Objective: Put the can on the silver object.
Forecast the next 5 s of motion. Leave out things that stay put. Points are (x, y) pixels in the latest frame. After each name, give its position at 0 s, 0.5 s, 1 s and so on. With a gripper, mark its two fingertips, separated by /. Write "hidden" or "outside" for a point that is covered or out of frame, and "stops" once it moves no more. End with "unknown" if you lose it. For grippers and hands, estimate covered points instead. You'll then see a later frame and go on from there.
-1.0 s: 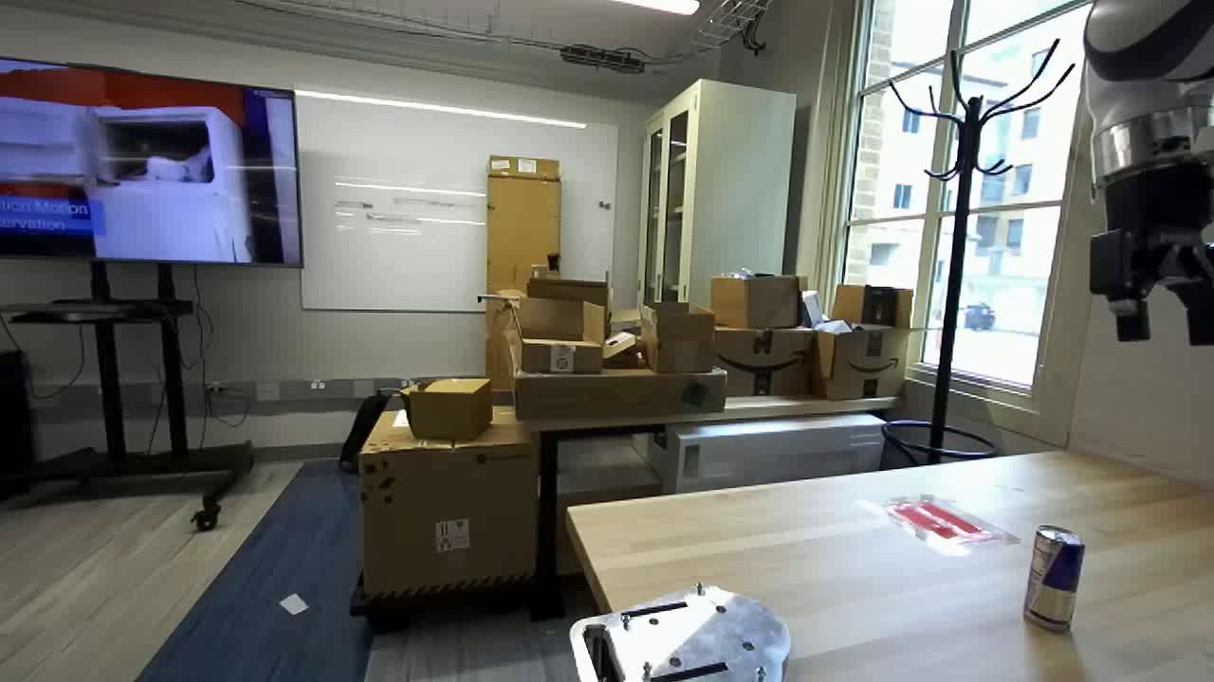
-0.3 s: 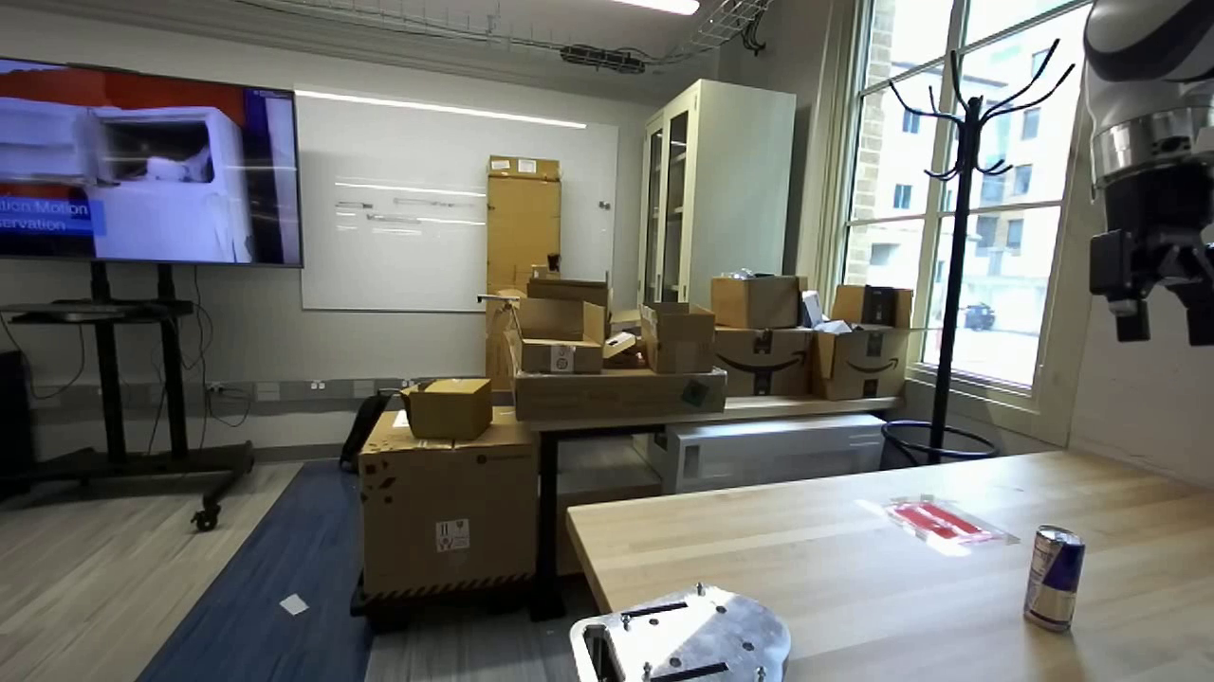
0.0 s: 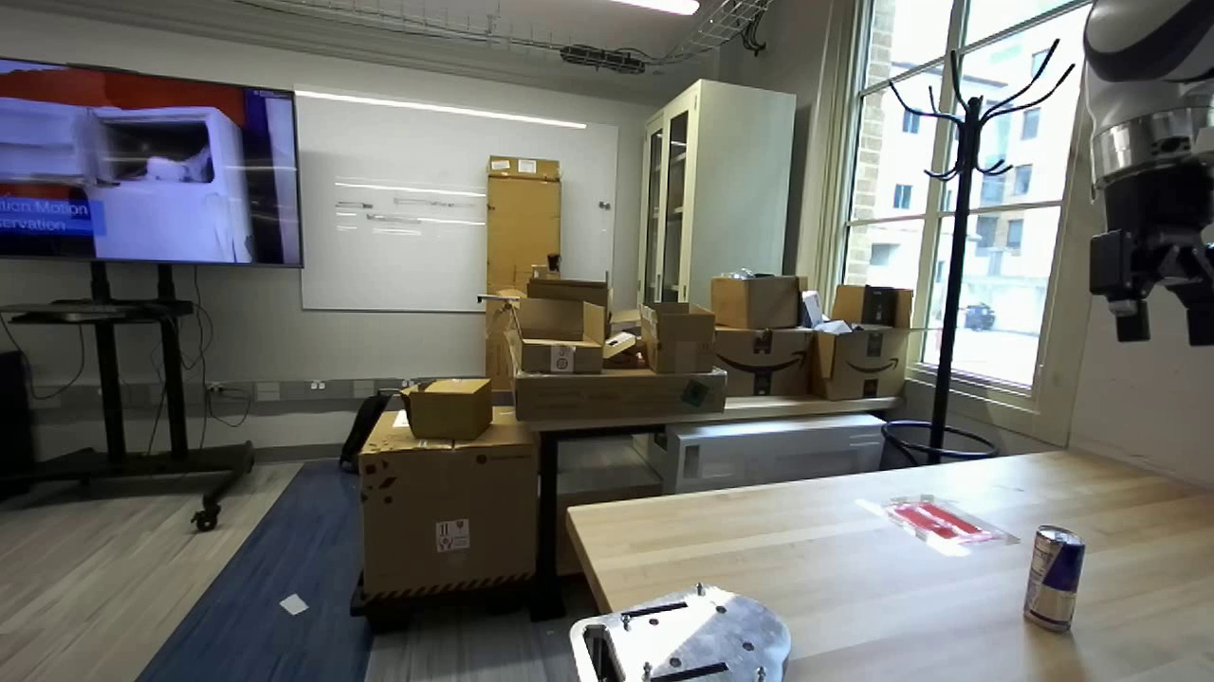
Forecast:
blue and silver can: (1053, 578) (1053, 578) (1053, 578) (1053, 578) (1053, 578) (1053, 578) (1053, 578) (1053, 578) (1053, 578) (1049, 571) (996, 499)
gripper: (1200, 345)/(1139, 341) (1196, 348)/(1134, 344) (1149, 371)/(1080, 361) (1122, 424)/(1052, 416) (1098, 474)/(1030, 470) (1109, 519)/(1039, 513) (1092, 540)/(1023, 534) (1096, 557)/(1027, 551) (1078, 562)/(1029, 558) (1074, 558)/(1032, 554) (1022, 483)/(985, 478)

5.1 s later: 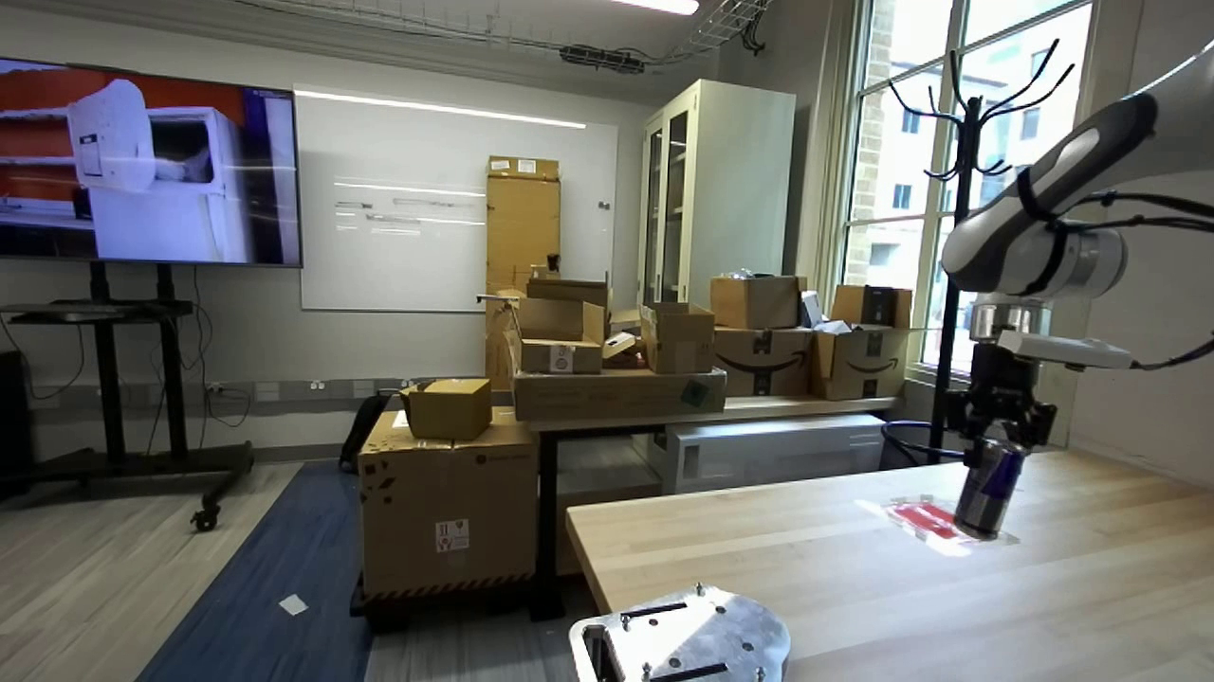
blue and silver can: (988, 489) (896, 483) (824, 512) (767, 541) (722, 555) (699, 560) (697, 563) (702, 566) stops
gripper: (1010, 473)/(974, 469) (904, 459)/(876, 463) (829, 482)/(806, 493) (774, 510)/(753, 524) (726, 524)/(707, 540) (702, 533)/(682, 550) (705, 531)/(685, 547) (714, 543)/(695, 559) (724, 542)/(696, 566) (730, 493)/(698, 515) (820, 415)/(782, 423)

